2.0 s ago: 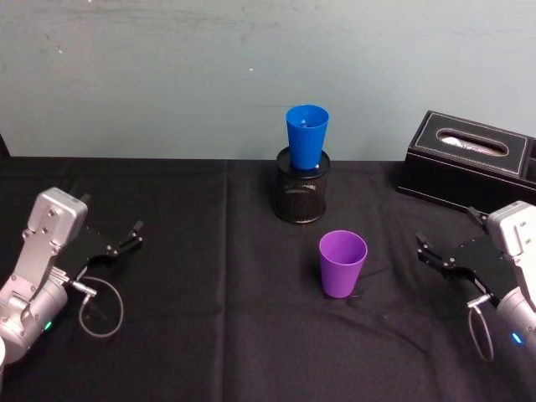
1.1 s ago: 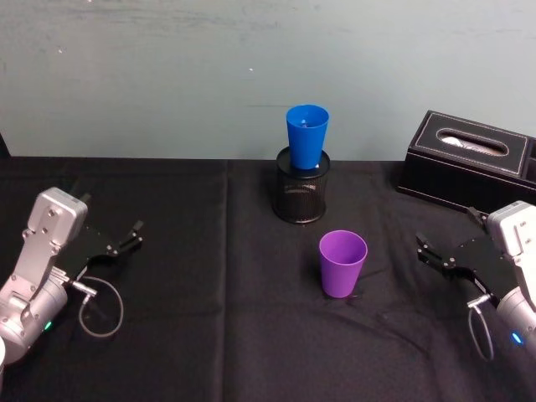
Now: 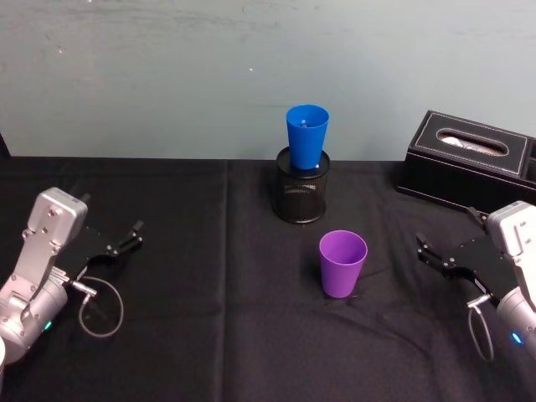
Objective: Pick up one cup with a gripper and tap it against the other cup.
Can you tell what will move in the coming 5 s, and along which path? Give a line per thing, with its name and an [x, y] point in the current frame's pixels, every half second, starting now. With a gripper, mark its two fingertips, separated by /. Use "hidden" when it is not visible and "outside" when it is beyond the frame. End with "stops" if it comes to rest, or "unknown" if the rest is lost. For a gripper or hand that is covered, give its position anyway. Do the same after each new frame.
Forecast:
robot's right gripper: [420, 239]/[468, 215] [420, 239]/[469, 215] [435, 243]/[486, 221] [427, 260]/[477, 237] [393, 276]/[439, 250] [358, 286]/[401, 258] [344, 283]/[387, 256] [330, 279]/[372, 252] [323, 271]/[365, 245] [317, 266]/[358, 240] [316, 266]/[356, 240]

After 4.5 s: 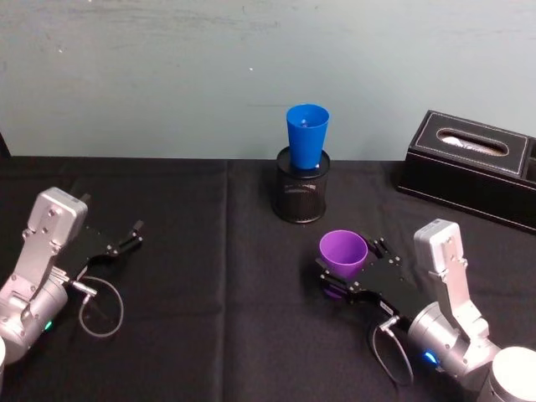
purple plastic cup: [342, 263] [342, 262] [342, 262] [342, 261] [341, 260] [337, 252] [343, 239] [360, 225] [368, 211] [369, 207] [368, 207]
robot's right gripper: [317, 266]/[358, 240] [316, 266]/[356, 240] [320, 263]/[351, 243] [321, 262]/[351, 243] [321, 261]/[351, 242] [315, 255]/[345, 234] [321, 240]/[352, 219] [337, 227]/[368, 208] [348, 208]/[381, 192] stops

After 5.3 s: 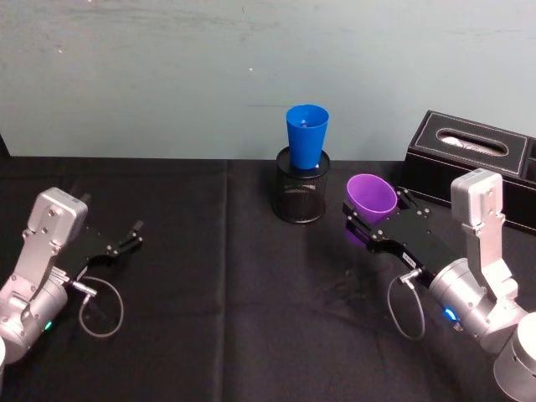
purple plastic cup: [368, 207] [366, 187] [357, 169] [348, 158] [341, 151] [338, 146] [337, 143] [336, 140] stops
robot's right gripper: [346, 207]/[379, 190] [343, 187]/[377, 171] [335, 167]/[368, 152] [324, 155]/[356, 140] [320, 148]/[351, 133] [317, 143]/[347, 128] [316, 139]/[347, 125] [315, 137]/[346, 123] stops

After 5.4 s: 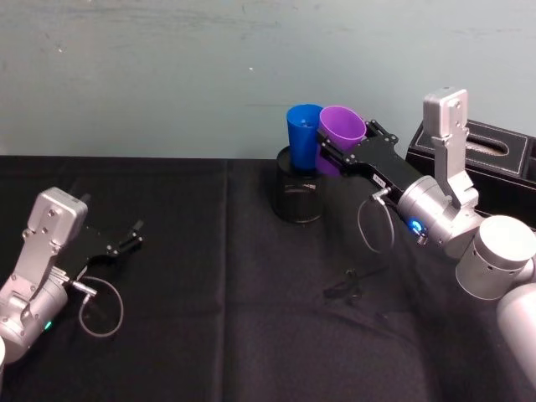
purple plastic cup: [339, 139] [342, 151] [344, 161] [345, 161] [346, 161] [348, 165] [351, 190] [350, 218] [348, 243] [349, 249] [349, 253]
robot's right gripper: [318, 137]/[349, 123] [318, 151]/[348, 136] [324, 160]/[355, 144] [323, 159]/[354, 143] [323, 159]/[354, 143] [326, 163]/[356, 147] [330, 190]/[360, 173] [330, 215]/[360, 198] [326, 244]/[355, 225] [328, 249]/[357, 229] [329, 254]/[357, 234]

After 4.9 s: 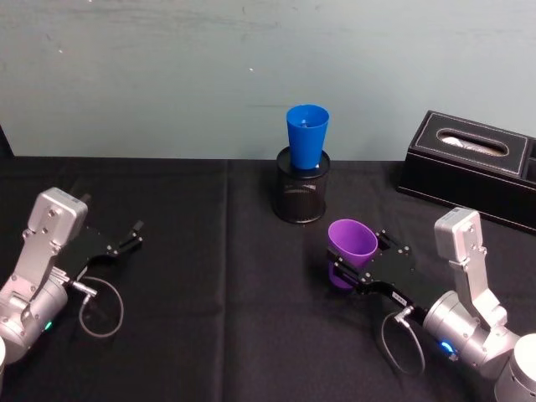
purple plastic cup: [350, 252] [346, 258] [344, 261] stops
robot's right gripper: [329, 253]/[358, 233] [325, 259]/[353, 239] [323, 264]/[350, 243] [323, 264]/[351, 242] [319, 268]/[356, 239] [319, 266]/[356, 237] [322, 257]/[361, 227] [329, 240]/[370, 212] [329, 240]/[369, 212] [329, 240]/[369, 212] [346, 228]/[389, 205]

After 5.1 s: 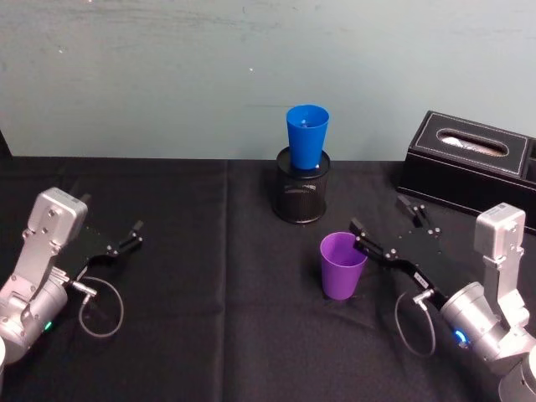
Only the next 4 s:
robot's right gripper: [351, 225]/[396, 203] [378, 215]/[426, 200] [381, 225]/[429, 210] [384, 232]/[432, 218] stops

